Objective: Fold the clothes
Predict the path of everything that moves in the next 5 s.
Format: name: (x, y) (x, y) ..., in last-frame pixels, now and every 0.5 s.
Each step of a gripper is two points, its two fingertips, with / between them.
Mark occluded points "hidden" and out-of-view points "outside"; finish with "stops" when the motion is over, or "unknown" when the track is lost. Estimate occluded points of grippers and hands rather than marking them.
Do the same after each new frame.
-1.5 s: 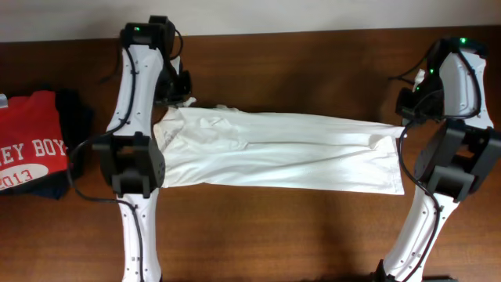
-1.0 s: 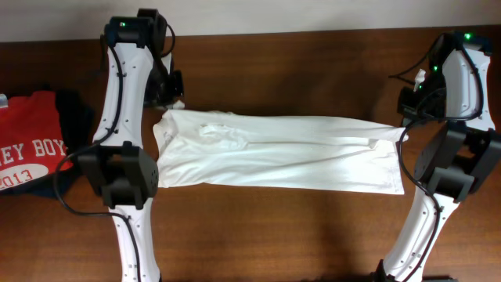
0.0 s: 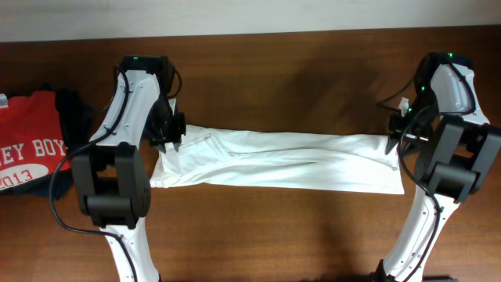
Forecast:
robot's left gripper: (166, 151)/(176, 149) (184, 141)/(196, 140) (183, 157)/(195, 156) (181, 156)/(194, 154) (181, 155)/(194, 154) (177, 157)/(191, 156) stops
robot's right gripper: (387, 153)/(400, 158) (380, 158)/(394, 163) (379, 164)/(391, 170) (380, 165)/(390, 172) (394, 172)/(394, 172) (405, 166)/(405, 166) (368, 136)/(369, 136) (419, 147)/(421, 147) (382, 138)/(390, 141) (320, 151)/(327, 152) (339, 176)/(345, 176)

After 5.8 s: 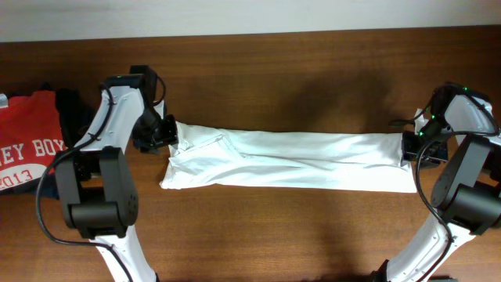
white shirt: (286, 160) (286, 160) (286, 160) (279, 159) (267, 159) (255, 158) (247, 158) stops
robot's right gripper: (401, 165)/(415, 168) (399, 166)/(414, 169) (398, 165)/(414, 168) (396, 163)/(400, 164) (386, 147)/(386, 147) (304, 149)/(304, 149) (272, 157)/(273, 157) (269, 162)/(280, 159) (251, 152)/(268, 145) (270, 141)/(270, 141) (256, 144)/(267, 140)

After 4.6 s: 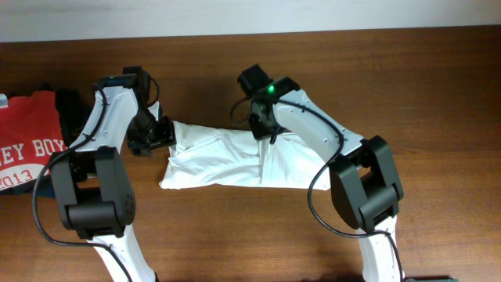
white shirt: (247, 158) (247, 158) (248, 158) (249, 158) (241, 157) (197, 148) (214, 151) (229, 150) (234, 152) (241, 158) (264, 142)
robot's left gripper: (152, 152)/(173, 146) (152, 152)/(173, 146) (152, 151)/(173, 145) (150, 151)/(174, 145) (172, 160)/(190, 157) (141, 139)/(141, 139) (209, 125)/(209, 125) (243, 146)/(258, 151) (188, 94)/(205, 93) (176, 140)/(194, 140) (180, 149)/(195, 148)
robot's right gripper: (269, 130)/(270, 130) (266, 148)/(275, 145) (318, 176)/(320, 176) (318, 157)/(328, 157) (319, 135)/(332, 134) (362, 129)/(375, 131) (375, 129)/(388, 132) (373, 129)/(390, 131) (285, 124)/(298, 122) (241, 165)/(251, 162) (293, 137)/(306, 133)

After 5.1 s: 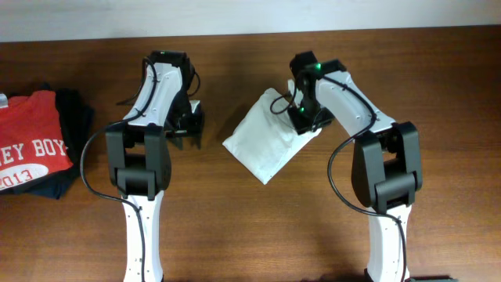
white shirt: (271, 136) (271, 136) (263, 130) (167, 120) (49, 140) (25, 139) (22, 142) stops
robot's left gripper: (183, 147)/(198, 146) (233, 95)/(255, 96) (263, 112)/(263, 112) (164, 85)/(164, 85) (31, 111)/(32, 110) outside outside (35, 82)/(72, 67) (135, 114)/(174, 113) (114, 169)/(159, 166) (103, 201)/(153, 197)
robot's right gripper: (299, 133)/(312, 128) (317, 105)/(334, 98) (348, 107)/(366, 103) (379, 108)/(397, 108) (390, 106)/(410, 106) (390, 106)/(410, 106) (376, 105)/(413, 106) (348, 109)/(383, 117) (355, 124)/(392, 131) (362, 168)/(403, 169) (374, 198)/(423, 194)

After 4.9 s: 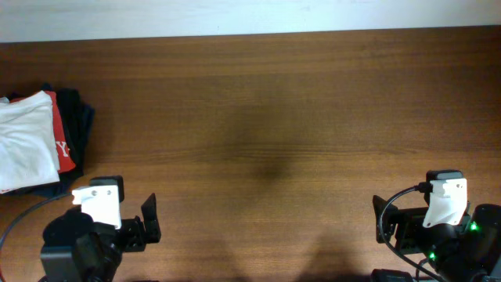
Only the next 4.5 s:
robot's left gripper: (103, 200)/(153, 197) (104, 201)/(153, 198) (104, 201)/(153, 198) (108, 215)/(156, 212) (108, 217)/(156, 214) (117, 201)/(162, 200) (130, 180)/(172, 180) stops
robot's right gripper: (374, 198)/(423, 194) (373, 202)/(425, 190) (353, 172)/(398, 165) (350, 172)/(392, 168) stops

